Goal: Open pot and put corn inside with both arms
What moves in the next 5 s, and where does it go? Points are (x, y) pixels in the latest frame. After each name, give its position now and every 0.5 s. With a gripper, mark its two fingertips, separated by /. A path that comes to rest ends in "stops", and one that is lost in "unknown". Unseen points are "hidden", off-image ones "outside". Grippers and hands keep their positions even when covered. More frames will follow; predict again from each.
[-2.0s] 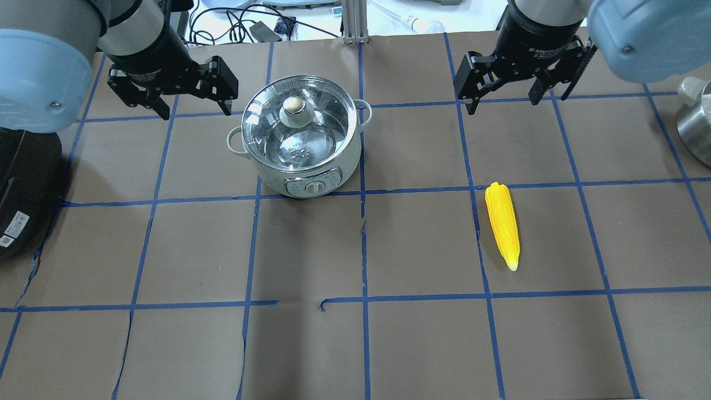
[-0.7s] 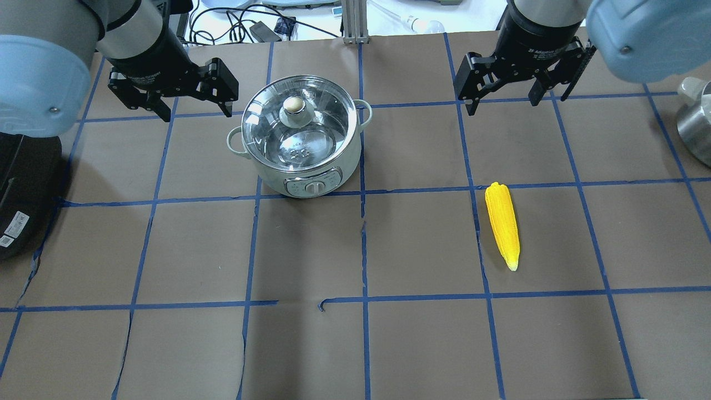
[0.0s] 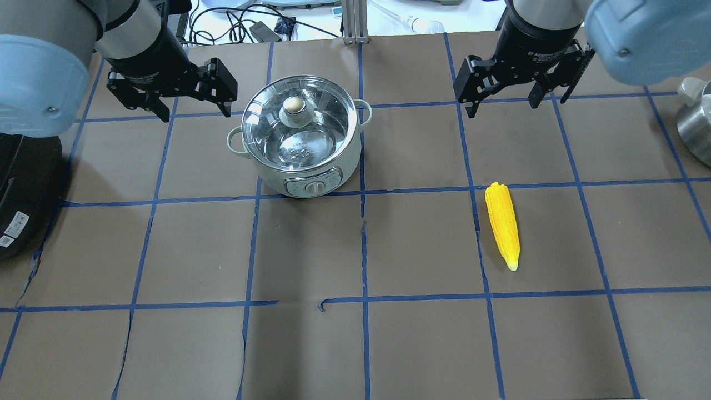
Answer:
glass pot lid: (299, 122) (299, 122) (299, 122) (299, 122) (299, 122) (299, 122) (277, 113) (253, 103) (225, 97) (161, 128) (152, 166)
robot's left gripper: (171, 117)/(227, 112) (161, 112)/(217, 106) (179, 114)/(229, 107) (223, 96)/(269, 88) (256, 88)/(300, 82) (272, 101)/(315, 95) (283, 108)/(310, 105) (279, 95)/(302, 91) (204, 80)/(228, 77) (138, 113)/(160, 113) (136, 154)/(156, 155)
robot's right gripper: (471, 113)/(529, 104) (473, 113)/(530, 105) (474, 115)/(531, 108) (489, 116)/(546, 111) (496, 123)/(550, 119) (496, 138)/(546, 133) (493, 159)/(540, 154) (487, 184)/(530, 180) (484, 191)/(524, 187) (480, 204)/(518, 199) (479, 214)/(515, 208)

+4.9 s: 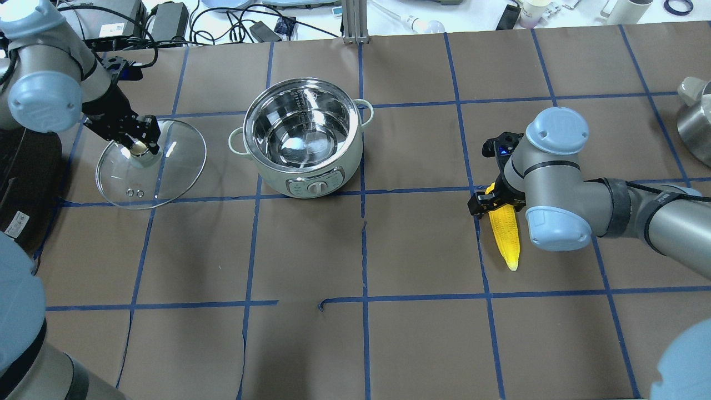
glass pot lid: (151, 163) (162, 192) stops
yellow corn cob: (502, 226) (503, 226) (504, 207) (496, 170) (462, 137) (398, 115) (336, 113) (303, 123) (298, 134) (304, 136) (304, 136)
robot's left gripper: (135, 150)/(155, 150) (146, 181)/(166, 182) (133, 175)/(171, 177) (114, 130)/(159, 134) (119, 91)/(173, 100) (144, 95)/(204, 99) (148, 107)/(208, 108) stops
robot's right gripper: (479, 214)/(515, 207) (486, 213)/(507, 209) (491, 194)/(505, 193) (488, 151)/(503, 150) (453, 115)/(469, 115) (390, 94)/(407, 95) (328, 92)/(343, 94) (299, 109)/(313, 110) (289, 115)/(311, 117) (276, 107)/(318, 112) (318, 91)/(362, 91)

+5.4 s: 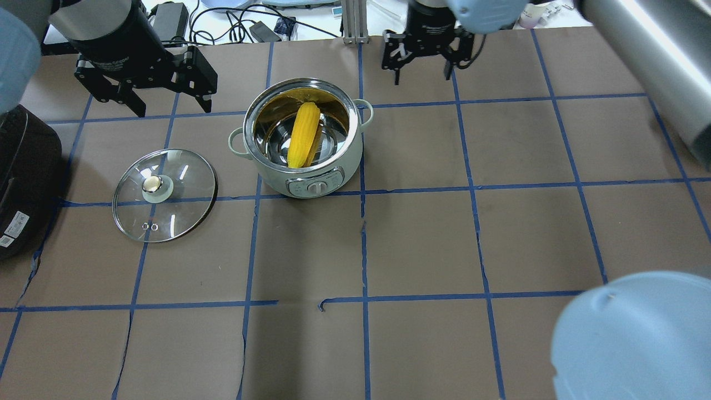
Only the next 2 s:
robot's right gripper: (400, 82)/(446, 78) (480, 105)/(534, 97) (478, 119)/(535, 112) stops

